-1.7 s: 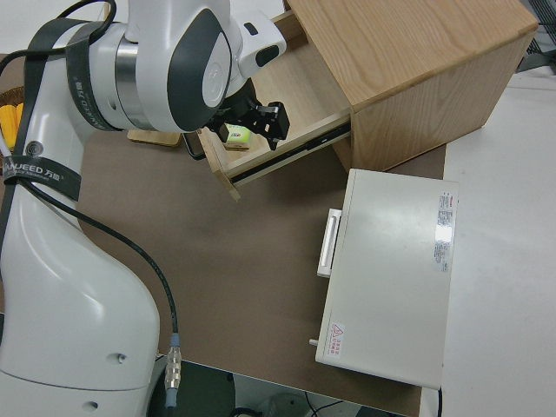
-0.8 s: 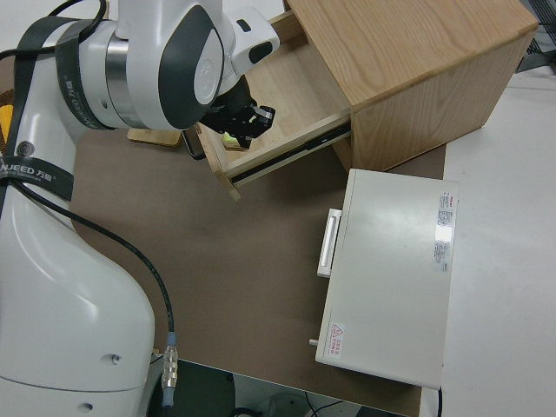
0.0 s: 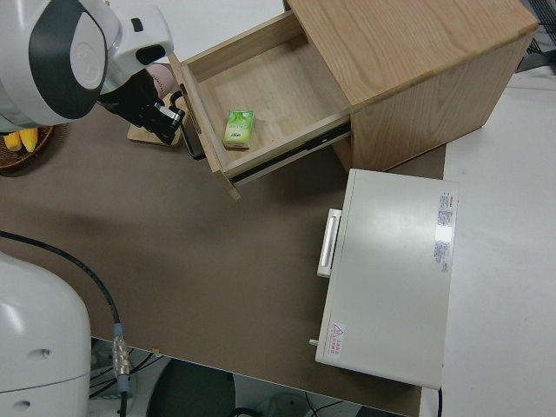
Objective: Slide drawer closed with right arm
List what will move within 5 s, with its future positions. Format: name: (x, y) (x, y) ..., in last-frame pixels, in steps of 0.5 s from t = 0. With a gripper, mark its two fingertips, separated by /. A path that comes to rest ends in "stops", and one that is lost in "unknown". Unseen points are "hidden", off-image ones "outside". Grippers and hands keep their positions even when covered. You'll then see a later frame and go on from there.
wooden drawer with black handle: (259, 100) (259, 100) (259, 100) (259, 100) (259, 100) (260, 99) (272, 94) (292, 84) (311, 75) (331, 65) (352, 56)
small green carton: (239, 129) (239, 129) (239, 129) (239, 129) (239, 129) (240, 129) (252, 123) (272, 113) (291, 104) (304, 98) hidden
black robot gripper: (166, 143)/(169, 142) (116, 156)/(121, 149) (129, 156)/(135, 150) (146, 155)/(152, 150) (164, 154)/(170, 150) (178, 152)/(184, 148) (195, 143)/(201, 139) (214, 132)/(220, 128) (233, 127)/(240, 122) (255, 122)/(262, 118) (281, 120)/(288, 115)

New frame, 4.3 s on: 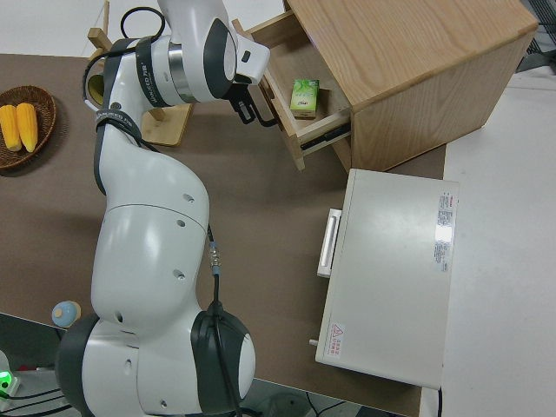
wooden drawer with black handle: (324, 69) (345, 59) (366, 49) (371, 47) stops
black robot gripper: (246, 123)/(254, 119) (272, 120)/(280, 116) (298, 118)/(306, 112) (303, 116)/(310, 111) (304, 115)/(312, 110) (267, 111)/(274, 107) (244, 120)/(249, 117) (244, 139)/(248, 138) (243, 159)/(248, 160) (237, 156)/(258, 161) (230, 149)/(268, 156)

